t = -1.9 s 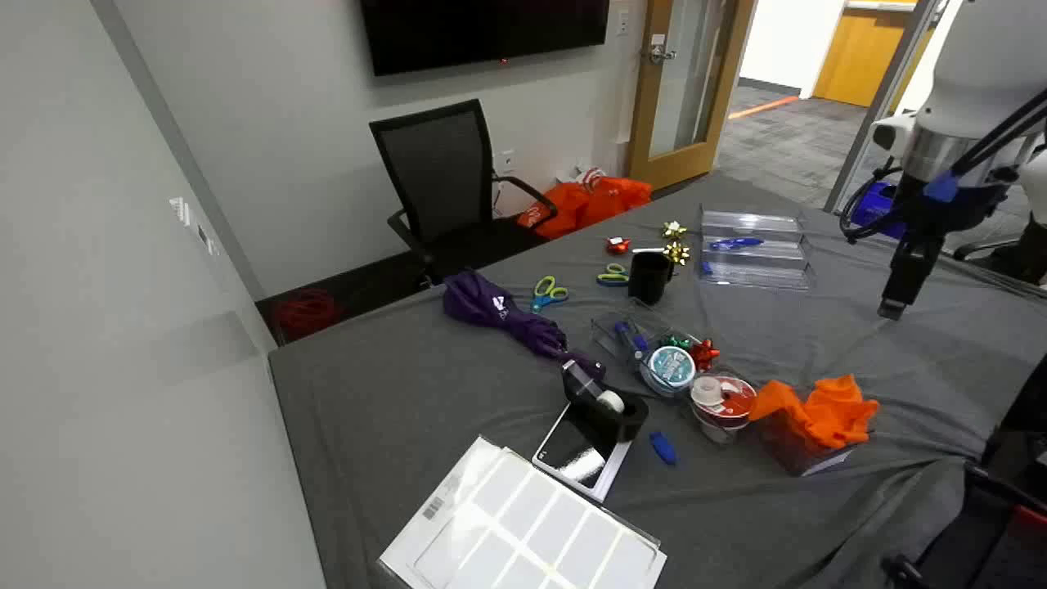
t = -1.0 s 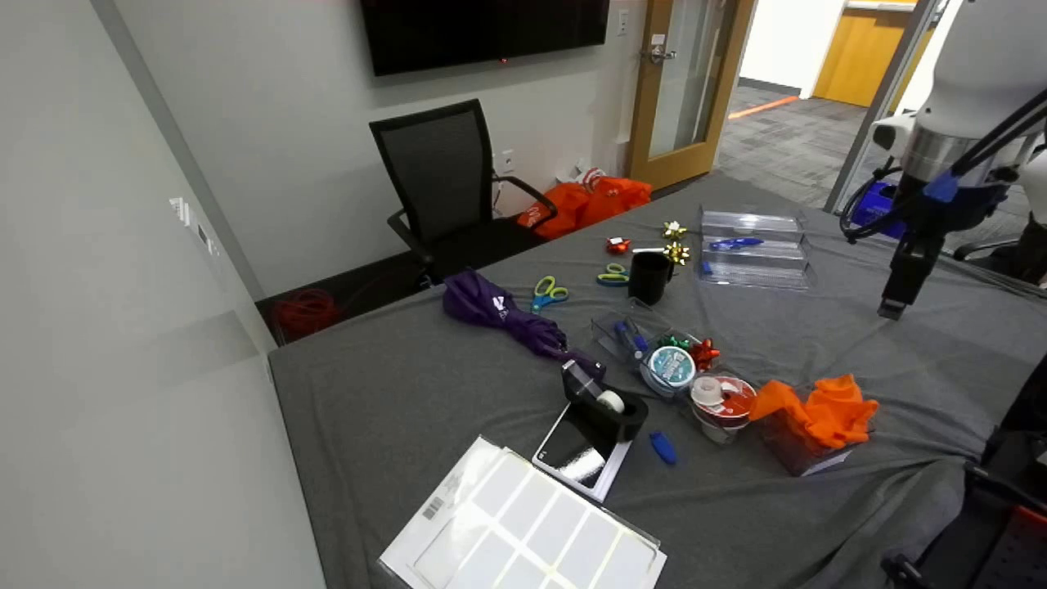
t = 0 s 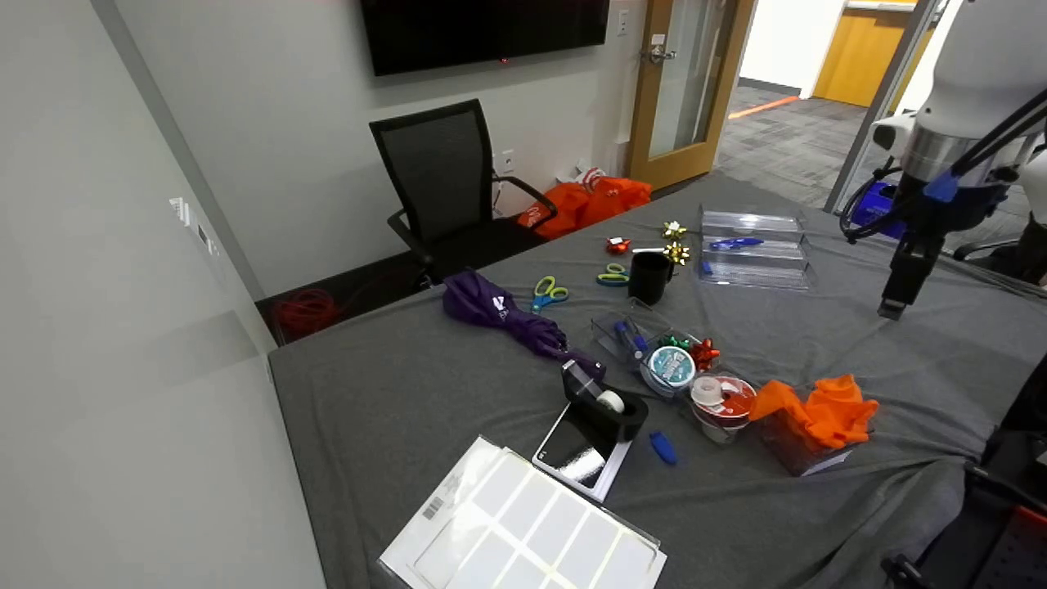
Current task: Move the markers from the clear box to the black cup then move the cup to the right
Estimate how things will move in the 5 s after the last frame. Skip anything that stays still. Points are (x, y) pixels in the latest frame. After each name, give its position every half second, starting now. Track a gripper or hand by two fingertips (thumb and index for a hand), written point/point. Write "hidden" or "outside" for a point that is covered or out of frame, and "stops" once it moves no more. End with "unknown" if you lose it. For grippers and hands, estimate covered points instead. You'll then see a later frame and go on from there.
human hand: outside outside outside outside outside (1011, 262)/(1001, 268) outside (1026, 226)/(1008, 239) (1032, 232)/(1018, 244) (1038, 237)/(1027, 247) (1040, 239)/(1028, 248)
gripper: (903, 268)/(888, 310) (903, 268)/(888, 310) (903, 268)/(888, 310) (899, 270)/(881, 310) (831, 246)/(790, 260) (763, 253)/(714, 255) (743, 259)/(693, 261) (696, 284)/(648, 284) (669, 321)/(625, 324) (658, 337)/(620, 339) (640, 339)/(623, 339)

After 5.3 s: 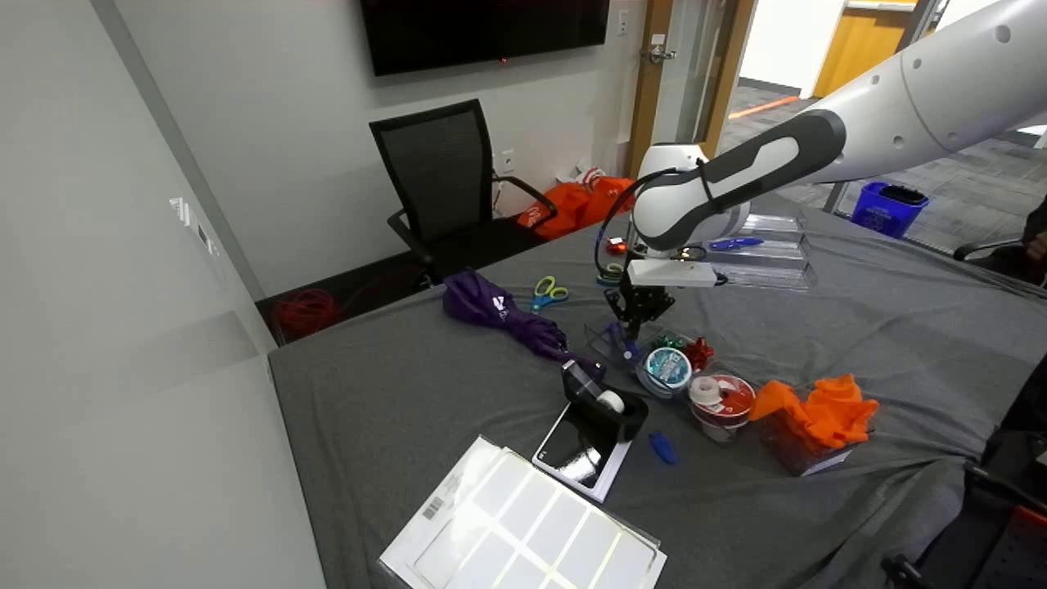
blue marker: (627, 339) (627, 339) (627, 339) (628, 339) (630, 339) (630, 339) (632, 338) (635, 317) (642, 295) (656, 258) (671, 214)
human hand: (1041, 240)/(1029, 250) (1038, 244)/(1026, 255) (1035, 248)/(1021, 261) (1034, 252)/(1020, 265) (1034, 254)/(1021, 267) (1034, 256)/(1021, 269) (1036, 257)/(1023, 270) outside outside (1033, 152)/(1021, 169) (1024, 134)/(1011, 151)
gripper: (633, 336)/(628, 336) (633, 336)/(629, 336) (640, 336)/(626, 336) (650, 330)/(626, 329) (634, 333)/(627, 332) (641, 337)/(626, 338) (643, 345)/(628, 345) (638, 340)/(630, 340) (638, 309)/(630, 309) (653, 284)/(644, 282) (667, 232)/(659, 228)

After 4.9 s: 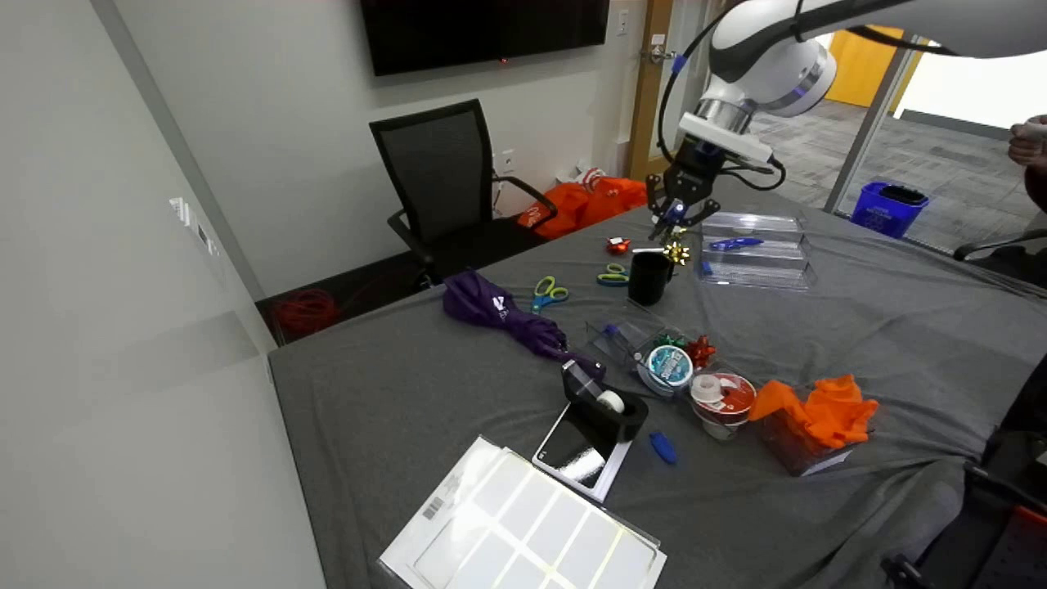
blue marker: (667, 221) (681, 195) (676, 205) (664, 221) (651, 239) (646, 249) (645, 275) stops
human hand: (1024, 134)/(1011, 151) outside (1024, 178)/(1008, 191) outside outside outside outside outside outside outside outside
gripper: (662, 246)/(653, 242) (676, 217)/(668, 213) (672, 223)/(664, 219) (668, 255)/(662, 251) (648, 259)/(642, 255) (641, 269)/(635, 264) (647, 275)/(627, 260) (654, 259)/(624, 235) (656, 257)/(620, 236) (652, 261)/(612, 244) (653, 263)/(613, 246)

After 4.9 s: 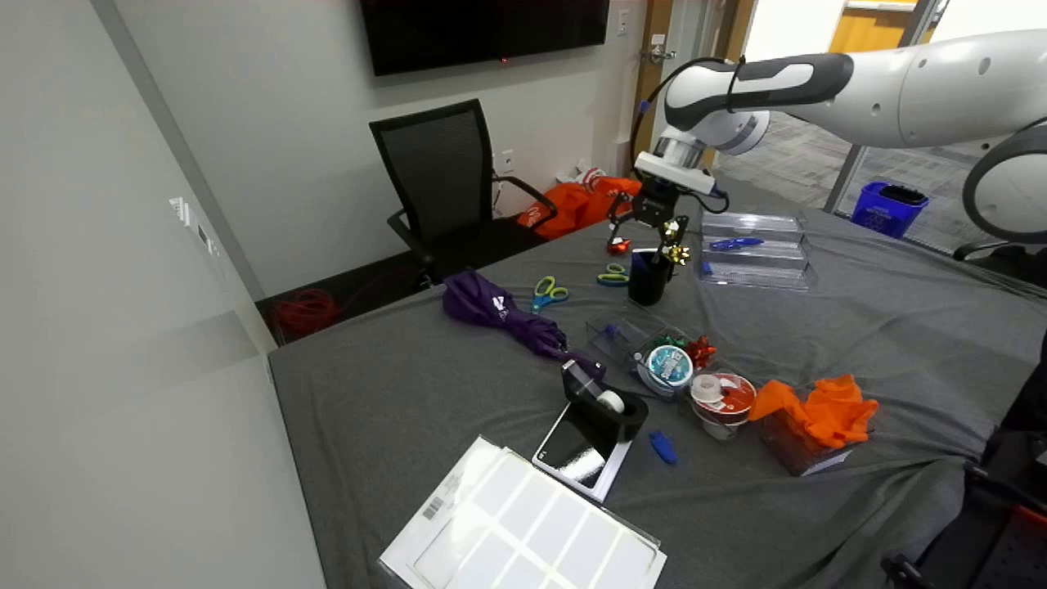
gray marker with blue cap: (623, 344) (623, 344) (623, 344) (623, 344) (624, 343) (627, 341) (630, 337) (631, 322) (658, 301) (687, 277) (676, 237)
gripper: (653, 263)/(613, 246) (640, 282)/(598, 271) (635, 319)/(593, 316) (643, 331)/(603, 333) (633, 337)/(612, 338) (631, 350)/(621, 350) (629, 347)/(622, 348) (629, 330)/(622, 330) (655, 313)/(647, 313) (691, 286)/(683, 285) (689, 255)/(680, 252)

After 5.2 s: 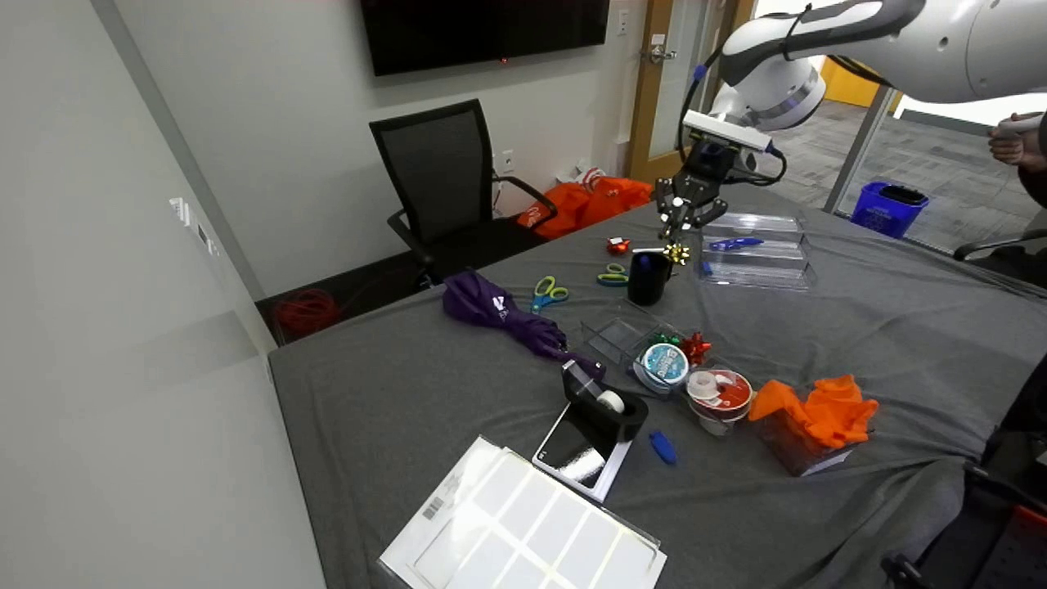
gray marker with blue cap: (671, 221) (642, 220) (632, 224) (642, 225) (653, 233) (647, 240) (645, 248) (645, 264) (645, 277) stops
gripper: (672, 244)/(664, 240) (641, 240)/(634, 237) (633, 248)/(626, 244) (644, 246)/(638, 243) (660, 252)/(654, 249) (645, 259)/(639, 255) (642, 263)/(636, 259) (643, 271)/(637, 266) (657, 277)/(638, 261) (667, 261)/(638, 237) (682, 251)/(653, 230)

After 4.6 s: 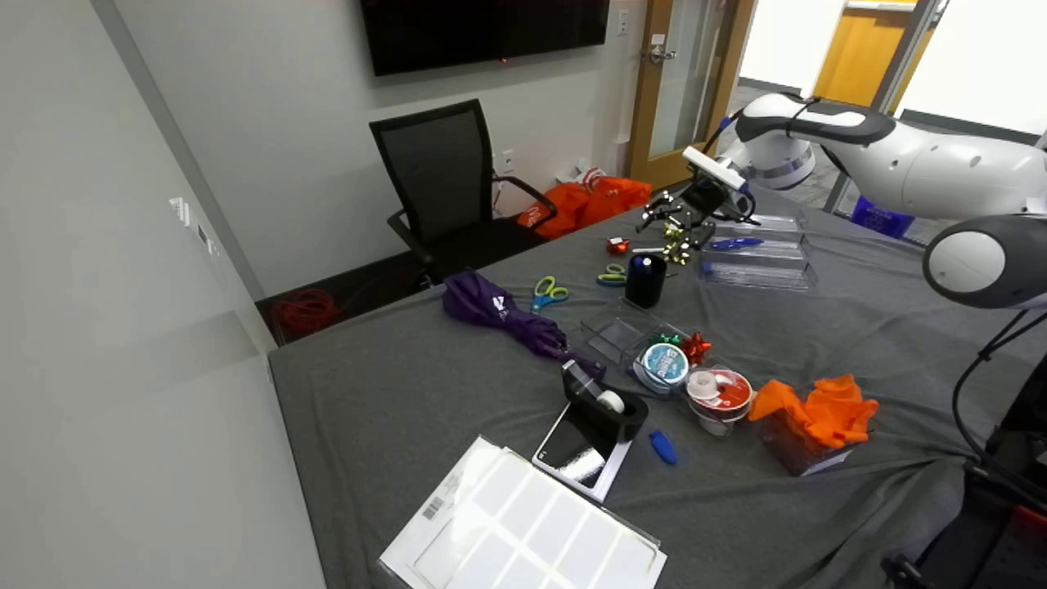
blue marker: (643, 278) (643, 278) (643, 278) (643, 278) (643, 278) (642, 278) (641, 278) (642, 278) (650, 278) (672, 277) (678, 279)
gray marker with blue cap: (645, 280) (645, 280) (645, 280) (645, 280) (645, 280) (643, 280) (641, 280) (642, 280) (651, 279) (675, 279) (682, 282)
black cup: (645, 280) (645, 280) (645, 280) (645, 280) (645, 280) (645, 280) (645, 280) (645, 280) (653, 280) (673, 280) (679, 282)
gripper: (669, 258)/(640, 234) (685, 252)/(657, 232) (685, 267)/(656, 250) (678, 269)/(648, 251) (674, 277)/(644, 260) (670, 285)/(641, 268) (663, 286)/(649, 278) (660, 285)/(654, 281) (666, 284)/(660, 281) (688, 282)/(682, 280) (693, 284)/(686, 282)

